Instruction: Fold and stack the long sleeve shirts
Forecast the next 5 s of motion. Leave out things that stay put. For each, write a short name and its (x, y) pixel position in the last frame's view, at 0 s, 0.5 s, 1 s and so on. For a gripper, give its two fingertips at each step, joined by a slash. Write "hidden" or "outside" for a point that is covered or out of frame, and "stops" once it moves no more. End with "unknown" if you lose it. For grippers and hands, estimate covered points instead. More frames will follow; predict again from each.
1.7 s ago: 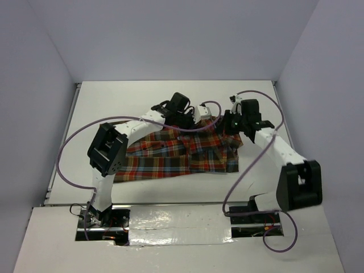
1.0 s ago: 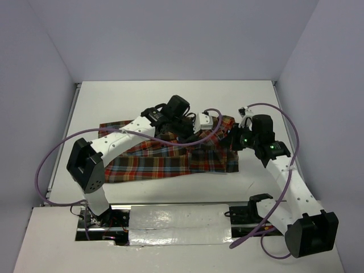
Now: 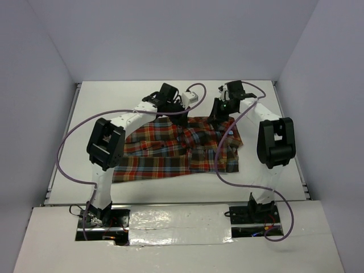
robot's left gripper: (187, 124)/(187, 124) (187, 120)/(187, 120) (184, 116)/(189, 122) (189, 128)/(194, 133) (187, 131)/(193, 139) (186, 107)/(195, 116) (99, 116)/(113, 118) (107, 134)/(115, 142) (112, 137)/(117, 148) (111, 140)/(111, 140) (108, 142)/(108, 142)
robot's right gripper: (207, 122)/(208, 122) (207, 118)/(213, 119) (213, 125)/(215, 125) (210, 128)/(210, 128) (213, 135)/(213, 135) (221, 121)/(229, 126) (233, 154)/(240, 161) (232, 159)/(238, 167) stops

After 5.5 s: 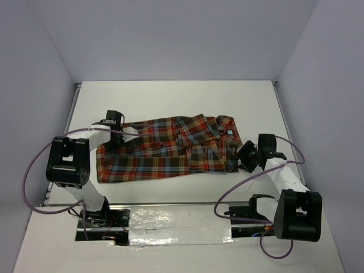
red plaid long sleeve shirt: (170, 148) (170, 148) (169, 146) (172, 140) (175, 137) (175, 137) (178, 137) (186, 135) (188, 136) stops
robot's left gripper: (106, 142)/(109, 149) (99, 114)/(108, 128) (99, 123)/(110, 129) (102, 123)/(114, 129) (112, 130)/(124, 137) (114, 134)/(125, 142) (124, 147)/(126, 149) (148, 160)/(149, 162) (150, 162)/(152, 166) (143, 164)/(145, 172) (141, 146)/(144, 158)
robot's right gripper: (231, 159)/(238, 166) (234, 165)/(234, 165) (237, 148)/(237, 148) (237, 110)/(237, 110) (239, 89)/(247, 94) (239, 112)/(245, 119) (230, 115)/(230, 115) (222, 97)/(226, 102) (245, 102)/(253, 110) (212, 163)/(220, 169) (196, 175)/(203, 180)

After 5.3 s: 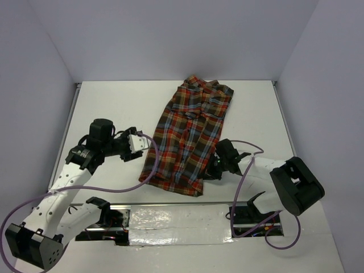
red plaid long sleeve shirt: (189, 136) (193, 138) (196, 139) (196, 139) (197, 140) (199, 142) (201, 144) (202, 131) (202, 123) (202, 121) (201, 120)
robot's left gripper: (141, 139)/(144, 152) (153, 140)/(154, 153) (175, 147)/(172, 160) (163, 170)/(154, 181) (167, 180)/(163, 183) (177, 187)/(177, 187) (178, 189)/(178, 189) (177, 146)/(177, 146) (180, 123)/(180, 123) (180, 117)/(180, 117) (173, 105)/(179, 111)
robot's right gripper: (199, 178)/(199, 178) (204, 180)/(204, 180) (214, 180)/(214, 180) (212, 177)/(217, 181) (211, 183)/(217, 187) (220, 185)/(220, 185) (227, 192)/(227, 192) (226, 156)/(226, 156) (225, 133)/(225, 133) (225, 128)/(226, 129) (232, 107)/(237, 110)

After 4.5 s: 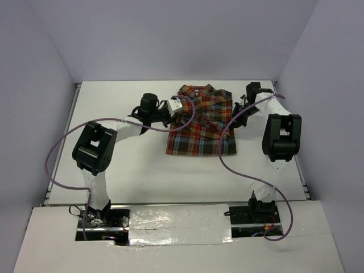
robot's left gripper: (180, 117)/(180, 117) (174, 108)/(179, 114) (169, 103)/(179, 110) (166, 103)/(176, 110) (165, 104)/(175, 111) (164, 105)/(173, 112) (164, 105)/(173, 112) (163, 106)/(172, 113) (162, 106)/(170, 113) (168, 100)/(168, 113) (180, 103)/(184, 106)
robot's right gripper: (226, 129)/(226, 129) (231, 110)/(235, 113) (218, 123)/(218, 123) (205, 137)/(205, 137) (207, 119)/(207, 119) (211, 119)/(211, 119) (216, 137)/(216, 137) (214, 124)/(214, 124) (224, 102)/(224, 102) (233, 103)/(233, 103) (218, 115)/(218, 115)

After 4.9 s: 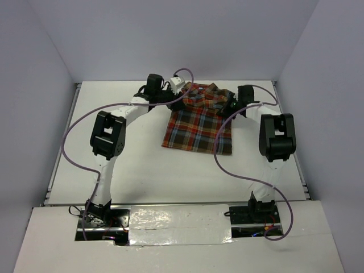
red plaid long sleeve shirt: (200, 119) (200, 119) (200, 119) (200, 119) (200, 119) (201, 121) (199, 133) (193, 151) (187, 154) (184, 141) (186, 129)
robot's left gripper: (182, 102)/(186, 107) (173, 103)/(178, 106) (173, 82)/(180, 93) (175, 137)/(167, 149) (174, 141)/(166, 151) (171, 144)/(171, 144) (170, 151)/(170, 151) (157, 174)/(157, 174) (153, 152)/(153, 152) (153, 131)/(153, 131) (157, 119)/(157, 119)
robot's right gripper: (218, 113)/(218, 113) (226, 113)/(226, 113) (232, 96)/(239, 100) (228, 141)/(235, 147) (226, 147)/(232, 153) (227, 153)/(227, 153) (229, 158)/(229, 158) (228, 178)/(228, 178) (223, 160)/(223, 160) (217, 125)/(217, 125) (214, 114)/(214, 114)

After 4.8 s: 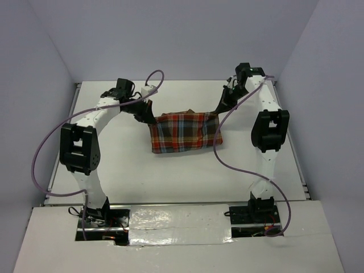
red plaid long sleeve shirt: (185, 132) (186, 124) (186, 119) (185, 117) (183, 115) (183, 115) (183, 114) (184, 113) (187, 110) stops
robot's left gripper: (156, 122)/(156, 122) (159, 118)/(159, 118) (159, 115)/(159, 115) (158, 112)/(158, 112) (158, 108)/(158, 108) (148, 89)/(155, 89) (175, 105)/(179, 105) (173, 111)/(177, 111) (170, 107)/(178, 108) (152, 94)/(161, 95) (185, 103)/(192, 107)
robot's right gripper: (215, 114)/(215, 114) (212, 110)/(212, 110) (211, 99)/(213, 102) (202, 79)/(205, 80) (196, 107)/(196, 107) (195, 97)/(195, 97) (195, 95)/(195, 95) (192, 111)/(192, 111) (204, 104)/(204, 104) (207, 104)/(207, 104) (203, 103)/(203, 103)

